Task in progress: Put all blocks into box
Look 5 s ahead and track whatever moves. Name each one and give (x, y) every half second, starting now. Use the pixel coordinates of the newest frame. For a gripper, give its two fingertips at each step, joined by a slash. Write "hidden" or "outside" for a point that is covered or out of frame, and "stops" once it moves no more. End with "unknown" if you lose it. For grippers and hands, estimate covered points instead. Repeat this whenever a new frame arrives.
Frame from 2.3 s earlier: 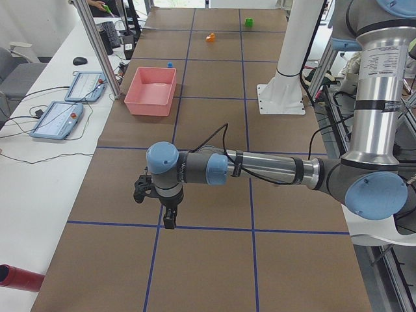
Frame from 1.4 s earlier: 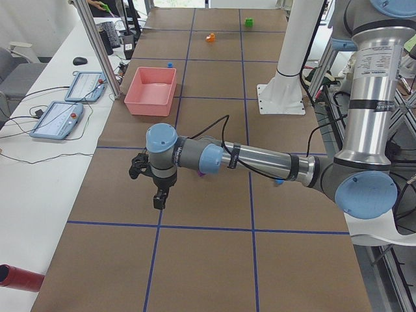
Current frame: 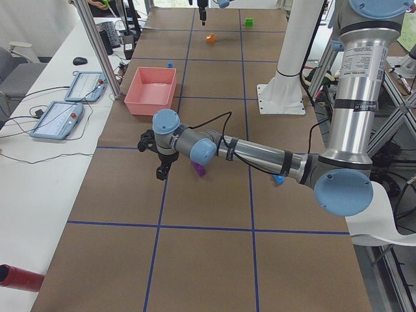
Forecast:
orange block: (211, 38) (211, 38) (211, 38) (211, 37) (208, 33) (202, 24) (194, 23) (184, 24) (177, 29) (170, 36) (164, 44)
robot's left gripper: (165, 177)/(174, 160) (164, 177)/(174, 160) (164, 176)/(174, 159) (165, 173)/(175, 156) (168, 167)/(178, 150) (173, 164)/(182, 148) (179, 163)/(192, 150) (189, 164)/(202, 153) (193, 169)/(206, 159) (195, 173)/(207, 163) (200, 172)/(204, 168)
robot's right gripper: (204, 29)/(202, 24) (208, 37)/(206, 32) (211, 41)/(209, 35) (213, 41)/(212, 38) (213, 37)/(212, 35) (206, 27)/(206, 25) (195, 24)/(195, 23) (185, 27)/(187, 26) (179, 35)/(182, 34) (169, 43)/(172, 42) (164, 46)/(167, 45)

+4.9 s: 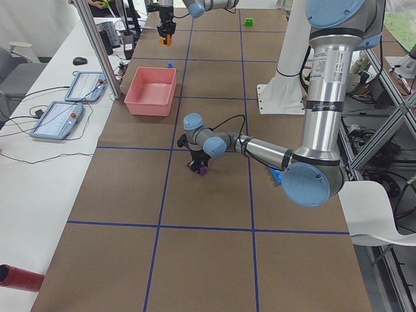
orange block: (165, 41) (159, 54) (153, 68) (149, 80) (151, 90) (153, 96) stops
purple block: (199, 167) (196, 158) (193, 148) (186, 133) (172, 101) (160, 77) (153, 69) (149, 66) (149, 69) (148, 72) (147, 84)
robot's left gripper: (199, 173)/(205, 168) (198, 165)/(203, 160) (196, 156)/(200, 151) (190, 139)/(194, 133) (177, 97)/(179, 91) (159, 79)/(161, 73) (154, 71)/(155, 66) (155, 72)/(155, 66) (154, 72)/(154, 67) (153, 77)/(154, 72) (151, 83)/(152, 73)
robot's right gripper: (165, 46)/(168, 44) (154, 50)/(157, 49) (148, 68)/(151, 67) (148, 73)/(153, 70) (157, 58)/(160, 50) (162, 55)/(163, 48) (164, 65)/(164, 56) (169, 72)/(169, 64) (171, 69)/(171, 65) (167, 63)/(168, 60) (158, 50)/(158, 47)

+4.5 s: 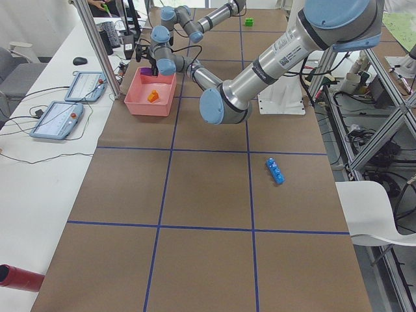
orange block: (153, 96) (154, 95) (156, 93) hidden hidden hidden hidden hidden (159, 90) stops
purple block: (148, 72) (147, 83) (147, 95) hidden hidden hidden hidden hidden (146, 101) stops
small blue block: hidden hidden (151, 48) hidden hidden hidden hidden hidden (164, 103) stops
robot's left gripper: (153, 76)/(154, 71) (151, 82)/(152, 73) (146, 87)/(148, 73) (139, 108)/(141, 92) (145, 129)/(147, 112) (156, 140)/(161, 125) (188, 149)/(196, 137) (218, 155)/(229, 145) (239, 159)/(252, 150) (251, 163)/(264, 154) (260, 168)/(272, 158)
robot's right gripper: (168, 63)/(168, 60) (158, 50)/(159, 47) (151, 45)/(152, 43) (151, 59)/(153, 57) (151, 75)/(153, 73) (151, 77)/(153, 71) (149, 70)/(153, 64) (155, 52)/(159, 44) (164, 42)/(167, 34) (168, 39)/(170, 32) (169, 40)/(171, 32)

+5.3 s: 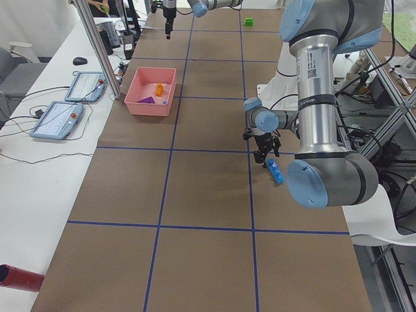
long blue block: (275, 171) (275, 171) (275, 171) (275, 171) (276, 171) (268, 165) (258, 158) (244, 149) (211, 129) (183, 108) (167, 88)
robot's left gripper: (265, 168)/(277, 158) (267, 172)/(279, 162) (268, 173)/(279, 164) (269, 173)/(279, 164) (271, 171)/(277, 165) (273, 162)/(277, 158) (265, 151)/(268, 147) (242, 151)/(245, 147) (200, 132)/(203, 128) (179, 103)/(181, 99) (158, 82)/(159, 78)
robot's right gripper: (169, 40)/(171, 32) (169, 40)/(171, 32) (173, 39)/(175, 32) (180, 34)/(182, 27) (183, 31)/(184, 23) (182, 28)/(184, 20) (184, 22)/(185, 14) (197, 20)/(196, 12) (214, 19)/(213, 12) (230, 18)/(228, 13) (243, 18)/(241, 13)

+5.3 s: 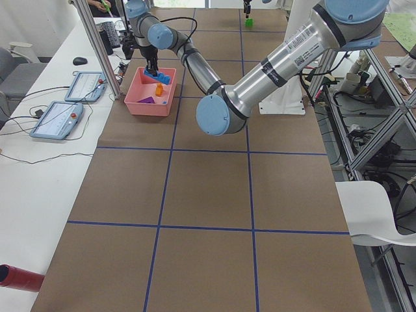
long blue block: (157, 76) (157, 74) (158, 71) (158, 70) (158, 70) (158, 70) (156, 70) (150, 71) (148, 76) (151, 86) (153, 95)
green block: (248, 22) (248, 22) (248, 22) (248, 22) (249, 22) (249, 23) (247, 22) (239, 19) (226, 14) (206, 7) (187, 6)
robot's left gripper: (156, 77)/(157, 72) (157, 71)/(158, 67) (157, 70)/(158, 66) (157, 70)/(158, 66) (157, 70)/(158, 66) (157, 70)/(158, 66) (158, 71)/(159, 66) (150, 73)/(151, 69) (148, 74)/(149, 68) (151, 77)/(154, 65) (158, 95)/(162, 83)
robot's right gripper: (247, 19)/(245, 14) (247, 22)/(246, 17) (246, 24)/(245, 20) (246, 24)/(244, 21) (246, 25)/(245, 23) (246, 25)/(245, 24) (245, 24)/(244, 23) (238, 22)/(237, 21) (222, 14)/(223, 14) (202, 1)/(203, 2) (181, 2)/(183, 2)

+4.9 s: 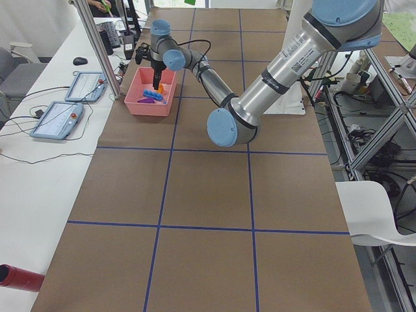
green block: (190, 1) (176, 24) (162, 48) (151, 64) hidden hidden hidden hidden (157, 90) stops
robot's left gripper: (156, 89)/(159, 77) (163, 116)/(170, 103) (169, 124)/(175, 111) (169, 125)/(177, 112) (170, 128)/(177, 115) (166, 132)/(173, 119) (165, 138)/(172, 126) (169, 155)/(174, 141) (180, 191)/(187, 175) (190, 226)/(196, 204) (186, 229)/(192, 206)
robot's right gripper: outside (162, 24)/(165, 23) (146, 50)/(149, 48) (146, 70)/(149, 68) (146, 74)/(149, 70) (146, 55)/(149, 48) (165, 29)/(162, 21) (182, 16)/(180, 9) (194, 15)/(193, 9) (206, 11)/(205, 5) (212, 9)/(212, 5)

